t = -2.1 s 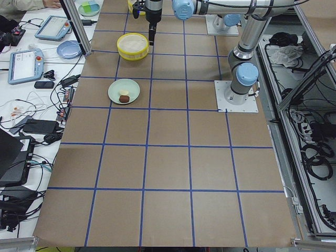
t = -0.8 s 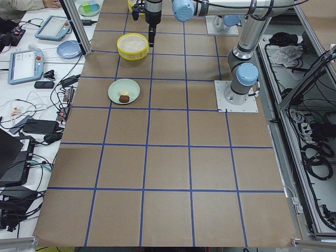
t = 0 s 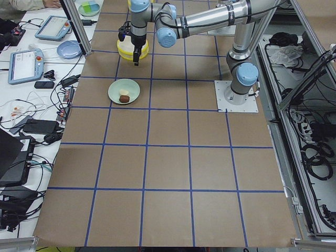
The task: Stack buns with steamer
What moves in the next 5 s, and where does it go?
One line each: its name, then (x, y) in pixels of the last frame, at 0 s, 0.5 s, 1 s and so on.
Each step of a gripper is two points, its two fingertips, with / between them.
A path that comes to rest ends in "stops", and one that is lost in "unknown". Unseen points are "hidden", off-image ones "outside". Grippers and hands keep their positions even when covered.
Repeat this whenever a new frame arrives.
white bun: (124, 92) (124, 92) (124, 92) (123, 90) (121, 83) (119, 77) (121, 62) (125, 43) hidden hidden hidden
robot's left gripper: (136, 67)/(139, 56) (125, 85)/(130, 75) (117, 92)/(123, 83) (117, 95)/(122, 87) (119, 96)/(122, 91) (116, 87)/(116, 86) (114, 61)/(114, 60) (121, 45)/(121, 44) (126, 45)/(126, 44) (129, 51)/(128, 45) (128, 50)/(127, 38)

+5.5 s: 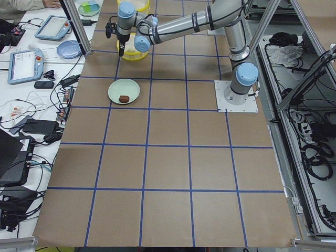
brown bun: (124, 99) (124, 99) (124, 99) (124, 99) (124, 99) (124, 99) (123, 95) (120, 85) (121, 75) (123, 64) (125, 64)
yellow steamer tier: (134, 6) (132, 18) (131, 31) (131, 38) stops
robot's left gripper: (121, 57)/(122, 46) (117, 82)/(121, 71) (118, 98)/(121, 88) (119, 103)/(122, 93) (119, 102)/(122, 94) (120, 101)/(121, 97) (119, 98)/(119, 97) (115, 87)/(115, 86) (116, 73)/(116, 72) (118, 64)/(118, 63) (120, 65)/(120, 64)
robot's right gripper: outside (139, 9)/(140, 9) (138, 26)/(138, 25) (140, 30)/(140, 30) stops

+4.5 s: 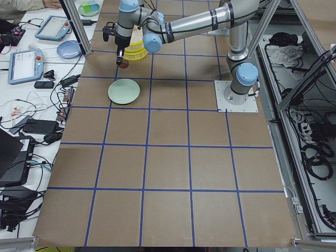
brown bun: (123, 64) (125, 64) (125, 62) (124, 55) (125, 47) (129, 38) (130, 37) (128, 40) stops
robot's left gripper: (118, 64)/(118, 63) (120, 65)/(120, 64) (120, 65)/(120, 64) (120, 63)/(120, 62) (122, 44)/(121, 43) (128, 35)/(128, 34) (126, 37)/(125, 36) (126, 39)/(126, 37) (126, 41)/(124, 33) (126, 42)/(125, 31) (138, 46)/(139, 38)
robot's right gripper: (140, 31)/(141, 30) (140, 31)/(141, 30) (139, 31)/(142, 28) (141, 13)/(146, 8) outside outside outside outside outside stops

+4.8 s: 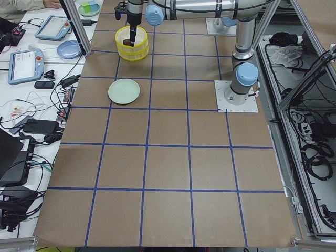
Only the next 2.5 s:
robot's left gripper: (131, 46)/(132, 37) (145, 44)/(146, 35) (151, 43)/(151, 33) stops

